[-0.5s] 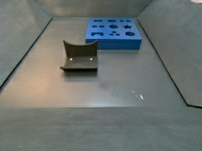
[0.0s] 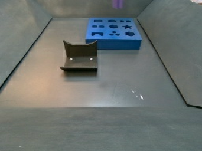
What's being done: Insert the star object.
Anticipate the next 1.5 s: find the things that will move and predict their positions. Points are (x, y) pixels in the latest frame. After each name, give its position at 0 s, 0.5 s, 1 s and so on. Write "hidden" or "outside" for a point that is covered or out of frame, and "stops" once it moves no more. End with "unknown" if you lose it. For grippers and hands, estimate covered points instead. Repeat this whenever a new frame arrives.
purple star peg: (118, 4) (129, 10) (128, 14) (132, 14)

